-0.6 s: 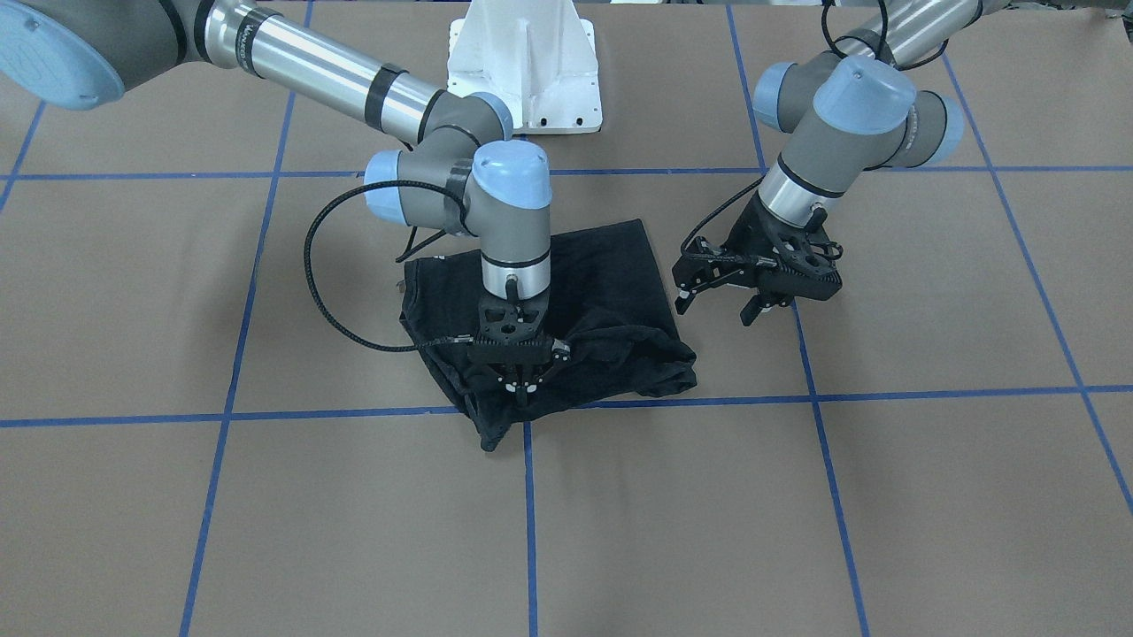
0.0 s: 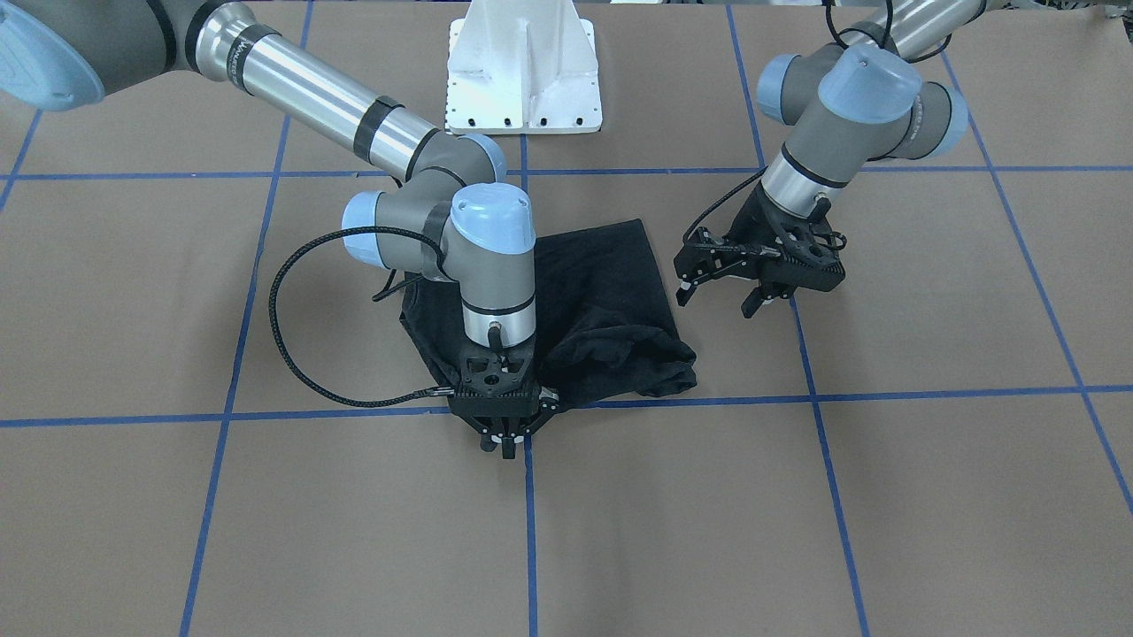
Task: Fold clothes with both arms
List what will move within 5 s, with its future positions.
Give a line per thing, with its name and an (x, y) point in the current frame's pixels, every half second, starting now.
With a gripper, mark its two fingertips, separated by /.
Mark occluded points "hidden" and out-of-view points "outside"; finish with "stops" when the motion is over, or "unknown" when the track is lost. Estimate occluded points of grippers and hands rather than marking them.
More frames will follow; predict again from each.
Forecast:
robot's left gripper: (742, 314)/(682, 303) (742, 314)/(683, 302) (744, 315)/(684, 303) (791, 316)/(730, 305) (930, 321)/(859, 306) outside/(1053, 287) outside outside outside outside outside
robot's right gripper: (509, 456)/(509, 455) (512, 462)/(493, 462) (514, 453)/(449, 452) (399, 425)/(323, 430) (216, 386)/(133, 400) (58, 346)/outside outside outside outside stops

